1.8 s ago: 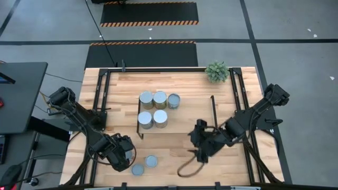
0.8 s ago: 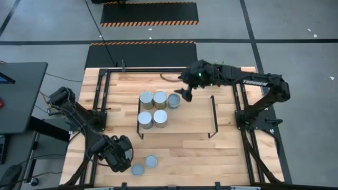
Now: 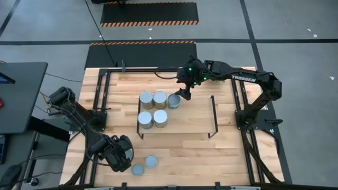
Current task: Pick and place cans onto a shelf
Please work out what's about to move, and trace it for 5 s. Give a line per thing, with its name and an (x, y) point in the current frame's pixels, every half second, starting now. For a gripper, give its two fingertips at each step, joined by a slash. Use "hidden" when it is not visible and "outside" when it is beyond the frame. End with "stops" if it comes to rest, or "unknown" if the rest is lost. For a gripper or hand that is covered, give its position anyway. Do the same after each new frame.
small silver can: (174, 101) (178, 110) (181, 115) (184, 118) (189, 123) (193, 122) stops
robot's right gripper: (175, 94)/(177, 83) (180, 107)/(180, 95) (179, 110)/(180, 97) (183, 116)/(182, 104) (191, 121)/(190, 108) (193, 118)/(193, 105) (191, 116)/(192, 101) (194, 122)/(194, 107) stops

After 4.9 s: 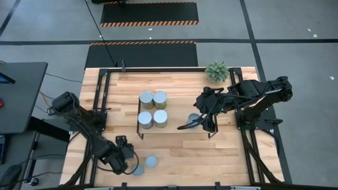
small can with red label: (128, 155) (131, 156) (139, 156) (166, 121) (174, 111) (181, 101) (184, 99) (181, 105) hidden (178, 105) (177, 103)
robot's left gripper: (128, 147)/(127, 162) (129, 149)/(130, 159) (143, 152)/(143, 166) (164, 115)/(166, 127) (177, 92)/(181, 101) (181, 87)/(185, 97) (180, 93)/(182, 103) (180, 100)/(180, 111) (178, 99)/(178, 111) (178, 94)/(178, 109) (177, 94)/(178, 108)
robot's right gripper: (193, 121)/(194, 106) (193, 121)/(194, 106) (191, 119)/(191, 104) (189, 114)/(189, 99) (203, 92)/(207, 78) (203, 88)/(207, 74) stops

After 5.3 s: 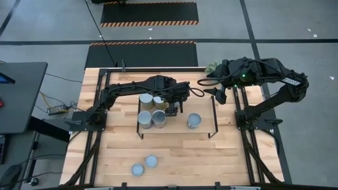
robot's left gripper: (175, 94)/(175, 109) (180, 88)/(182, 104) (161, 77)/(167, 93) (151, 86)/(158, 103) (148, 90)/(154, 107) (148, 92)/(154, 109) (144, 117)/(146, 136) (135, 155)/(136, 175) (137, 162)/(138, 179) (145, 157)/(146, 174) (151, 154)/(151, 170)
robot's right gripper: (203, 91)/(207, 77) (203, 95)/(206, 82) (192, 104)/(195, 92) (184, 101)/(187, 90) (180, 106)/(181, 94) (178, 109)/(179, 98) (182, 110)/(183, 97) (184, 123)/(186, 109) (189, 135)/(191, 121) (191, 137)/(194, 122) (192, 137)/(194, 122)

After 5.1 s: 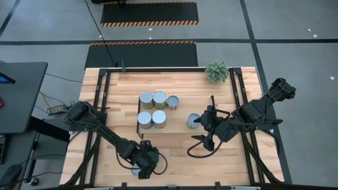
small can with grey lid: hidden hidden (157, 167) (167, 146) (176, 126) (177, 123) (177, 120) stops
robot's left gripper: (152, 155)/(151, 170) (152, 154)/(152, 168) (159, 162)/(158, 174) (175, 139)/(174, 152) (176, 120)/(176, 132) (178, 113)/(177, 124) (176, 115)/(174, 127) (177, 115)/(174, 128) (180, 109)/(178, 124) (169, 108)/(168, 125) (153, 104)/(156, 123)
robot's right gripper: (192, 137)/(194, 122) (191, 136)/(194, 122) (194, 134)/(196, 119) (197, 124)/(199, 110) (196, 123)/(199, 109) (195, 119)/(198, 106) (194, 120)/(198, 106) (194, 120)/(197, 106) (194, 120)/(197, 106) (195, 124)/(197, 109) (182, 129)/(182, 114)

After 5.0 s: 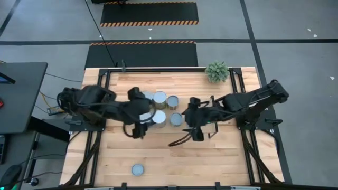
robot's left gripper: (153, 104)/(156, 123) (146, 109)/(150, 128) (145, 109)/(149, 128) stops
robot's right gripper: (182, 129)/(182, 114) (180, 132)/(176, 119) (174, 129)/(175, 116) (170, 134)/(173, 121) (174, 133)/(172, 118) (173, 130)/(171, 114) (174, 127)/(175, 115) (173, 126)/(176, 114) (174, 131)/(172, 115) (176, 129)/(171, 115) (176, 128)/(172, 116)

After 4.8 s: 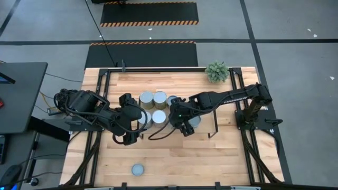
small silver can: (194, 121) (194, 121) (194, 121) (194, 121) (194, 121) (194, 121) (193, 121) (192, 121) (191, 121) (187, 119) (187, 119)
robot's left gripper: (144, 110)/(147, 129) (144, 110)/(147, 129) (144, 110)/(147, 129) (144, 110)/(147, 129) (144, 110)/(147, 129) (144, 110)/(147, 129) (144, 110)/(148, 129) (141, 117)/(146, 135) (141, 119)/(146, 137) (142, 122)/(147, 140) (131, 163)/(133, 180)
robot's right gripper: (176, 128)/(171, 115) (175, 128)/(172, 116) (172, 122)/(175, 111) (171, 122)/(175, 110) (170, 123)/(176, 110) (173, 118)/(178, 105) (187, 111)/(191, 98) (202, 110)/(207, 97) (201, 122)/(205, 110) (194, 119)/(199, 107) (199, 120)/(204, 108)

